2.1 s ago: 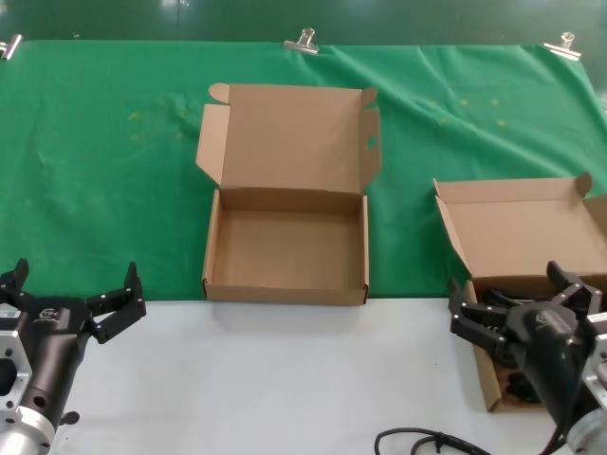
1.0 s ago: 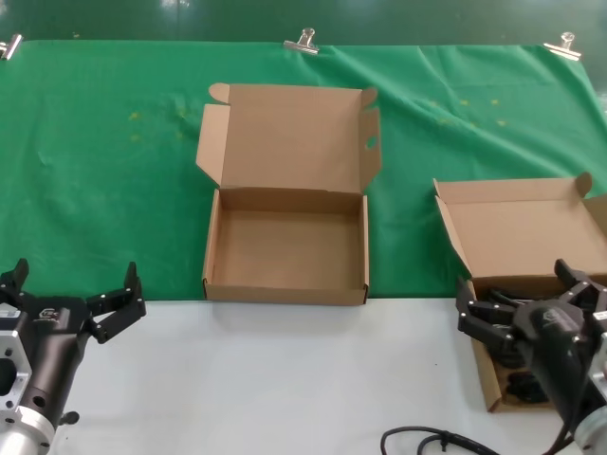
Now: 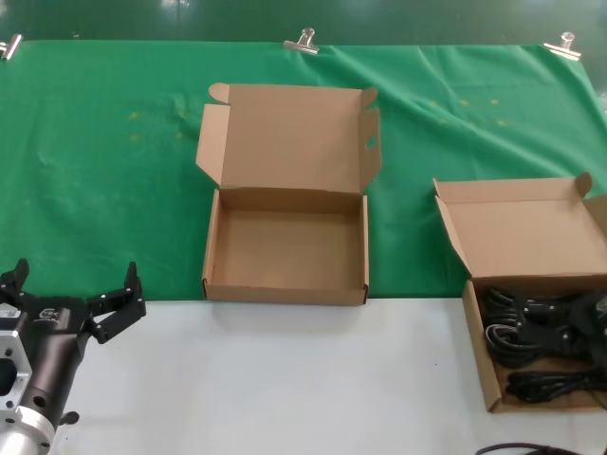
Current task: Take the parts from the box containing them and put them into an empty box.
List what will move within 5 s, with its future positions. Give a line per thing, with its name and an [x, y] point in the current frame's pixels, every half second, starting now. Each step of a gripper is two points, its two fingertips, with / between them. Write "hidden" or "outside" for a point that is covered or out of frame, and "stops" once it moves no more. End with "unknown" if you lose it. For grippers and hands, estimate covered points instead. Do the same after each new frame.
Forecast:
robot's right gripper: [518, 284]/outside [532, 286]/outside [555, 270]/outside [560, 263]/outside [560, 263]/outside [562, 269]/outside [569, 282]/outside [566, 283]/outside [580, 270]/outside [560, 318]/[602, 227] [595, 381]/outside

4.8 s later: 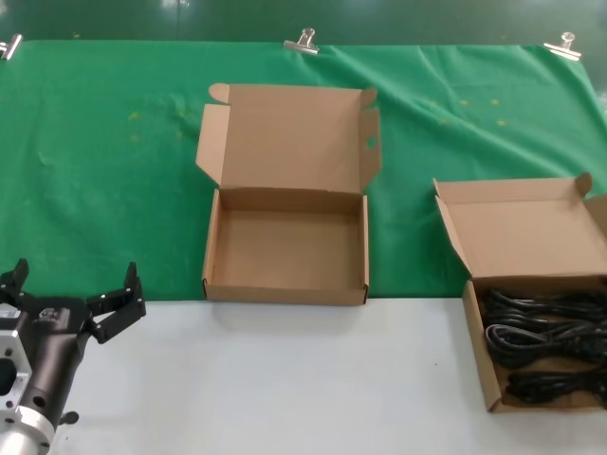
bundled black power cord: [549, 343] [549, 343] [549, 343] [549, 343] [549, 343] [548, 342] [544, 330] [538, 312] [533, 293] [432, 269] [343, 250]
robot's right gripper: [580, 370]/[605, 277] [603, 369]/outside [582, 374]/[604, 283] [567, 372]/[587, 284] [561, 364]/[575, 288] [557, 357]/[565, 303] [553, 347]/[556, 323] [552, 330]/[554, 317] [543, 295]/[545, 281] [448, 262]/[448, 247] [349, 247]/[348, 233]

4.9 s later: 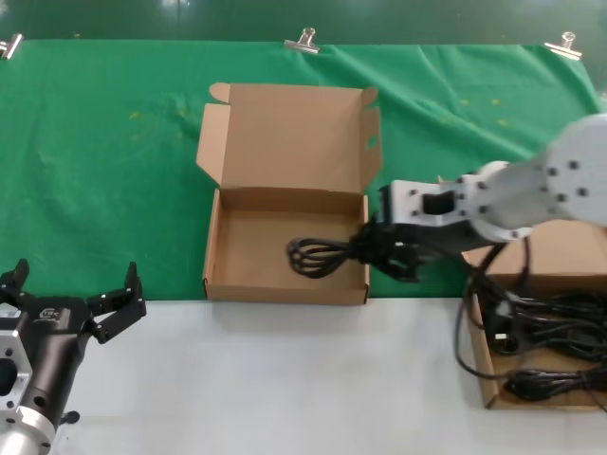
bundled black power cord: [349, 252] [301, 235] [263, 243] [247, 267] [245, 273] stops
robot's right gripper: [359, 249]/[358, 235] [299, 228]/[298, 214] [288, 222]/[287, 205] [292, 226]/[291, 197] [353, 217]/[358, 153] [390, 233]/[405, 142] [327, 246]/[356, 148] [292, 239]/[345, 149] [310, 228]/[385, 158] [377, 237]/[465, 196] [458, 275]/[554, 259]

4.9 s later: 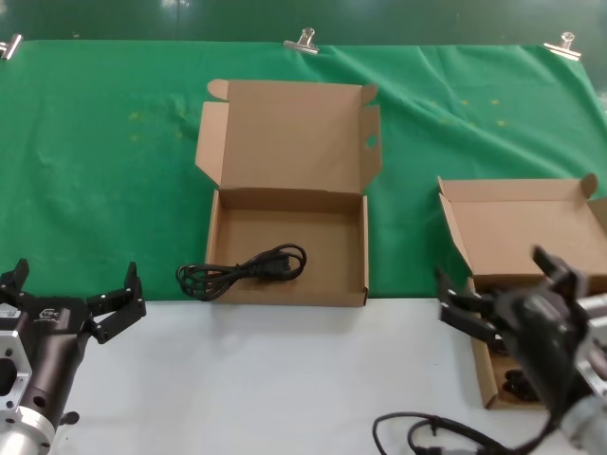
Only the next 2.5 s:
robot's right gripper: [443, 267]/[538, 247] [460, 277]/[557, 261] stops

